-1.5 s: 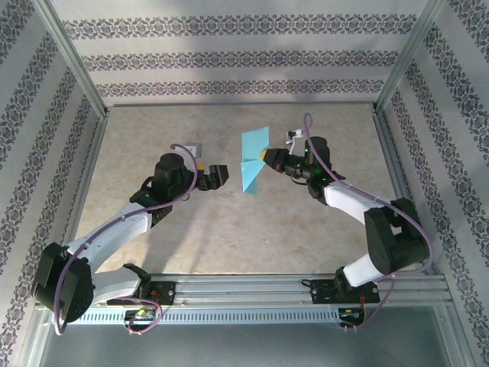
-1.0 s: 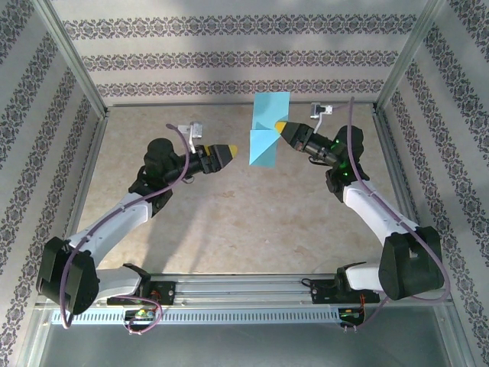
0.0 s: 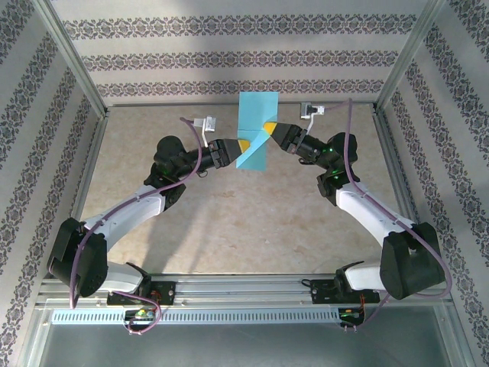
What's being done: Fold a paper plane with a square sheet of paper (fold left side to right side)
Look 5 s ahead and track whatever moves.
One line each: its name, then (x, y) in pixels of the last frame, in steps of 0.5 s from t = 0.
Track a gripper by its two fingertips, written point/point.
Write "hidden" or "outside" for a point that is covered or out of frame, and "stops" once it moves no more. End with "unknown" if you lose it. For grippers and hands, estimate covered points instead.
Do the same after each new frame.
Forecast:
light blue paper: (255, 130) (249, 136) (243, 141) (243, 155) (235, 170) (228, 184) (223, 196) (224, 202) (226, 206) stops
robot's left gripper: (247, 143)/(249, 144) (247, 143)/(247, 143) (235, 149)/(235, 149) (235, 167)/(236, 167) (228, 182)/(229, 182) (219, 191)/(219, 191) (219, 202)/(219, 202) (226, 210)/(227, 210) (233, 211)/(240, 213) (236, 208)/(253, 209) (224, 194)/(241, 192)
robot's right gripper: (265, 125)/(265, 125) (267, 130)/(267, 132) (287, 141)/(297, 142) (307, 158)/(329, 163) (312, 170)/(337, 177) (317, 178)/(341, 187) (321, 180)/(344, 191) (320, 184)/(342, 194) (319, 184)/(342, 195) (319, 185)/(341, 195) (311, 182)/(325, 190)

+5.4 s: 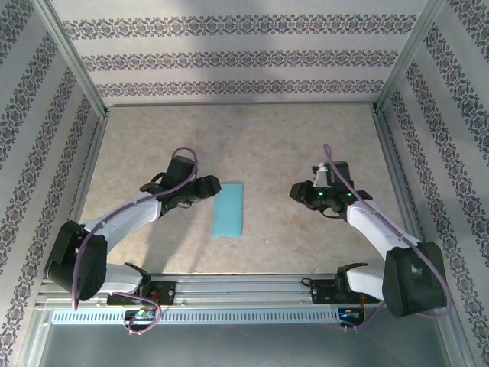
robot's left gripper: (204, 192)/(218, 187) (198, 193)/(211, 187) (199, 193)/(211, 187) (199, 200)/(211, 195) (208, 213)/(216, 209) (213, 217)/(219, 214) (217, 215)/(222, 212) (217, 211)/(225, 208) (217, 207)/(225, 203) (219, 202)/(226, 199) (220, 203)/(221, 203)
robot's right gripper: (290, 193)/(295, 197) (249, 210)/(249, 210) (238, 207)/(239, 207) (241, 211)/(241, 212) stops

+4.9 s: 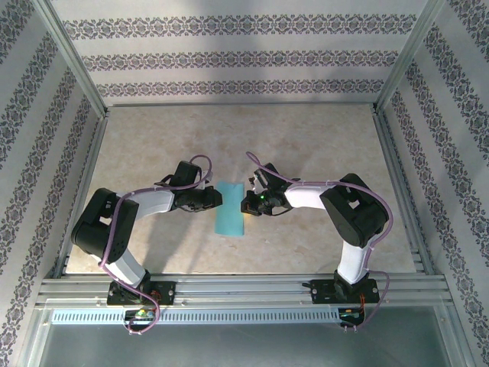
robot's left gripper: (220, 203)/(223, 202) (221, 202)/(221, 202) (223, 200)/(223, 199) (223, 200)/(223, 200) (223, 200)/(223, 200) (215, 202)/(221, 199) (225, 195)/(226, 195) (230, 200)/(230, 200) stops
robot's right gripper: (242, 211)/(243, 211) (245, 199)/(253, 200) (231, 229)/(244, 215) (227, 239)/(238, 221) (228, 227)/(230, 223) (233, 226)/(233, 226) (232, 228)/(232, 228) (233, 227)/(233, 227) (239, 222)/(240, 222) (241, 220)/(241, 220) (242, 218)/(242, 218)

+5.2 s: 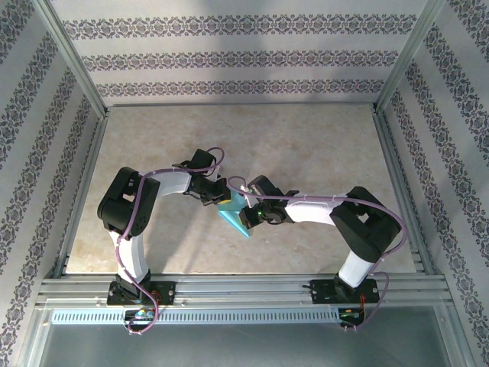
robot's left gripper: (230, 201)/(231, 200) (230, 201)/(230, 200) (230, 201)/(231, 201) (230, 201)/(231, 201) (230, 201)/(231, 201) (227, 193)/(229, 192) (216, 201)/(216, 201) (230, 212)/(230, 211) (233, 214)/(234, 214) (231, 217)/(231, 217) (230, 217)/(231, 217)

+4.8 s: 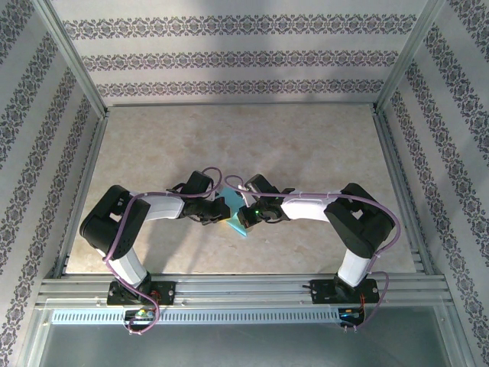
robot's right gripper: (240, 219)/(241, 219) (241, 211)/(248, 209) (240, 230)/(240, 230) (237, 231)/(237, 231) (237, 230)/(237, 230) (237, 232)/(237, 232) (238, 235)/(238, 235) (239, 237)/(239, 237) (243, 240)/(243, 240) (238, 232)/(239, 232) (241, 233)/(241, 233)

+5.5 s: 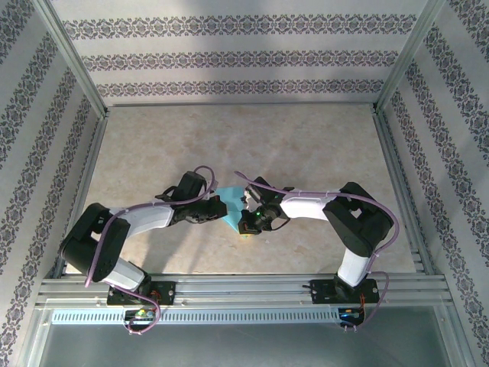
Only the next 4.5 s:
robot's left gripper: (228, 213)/(228, 213) (233, 222)/(234, 222) (233, 223)/(233, 223) (226, 218)/(226, 217) (214, 208)/(214, 208) (223, 206)/(224, 206) (232, 216)/(233, 216) stops

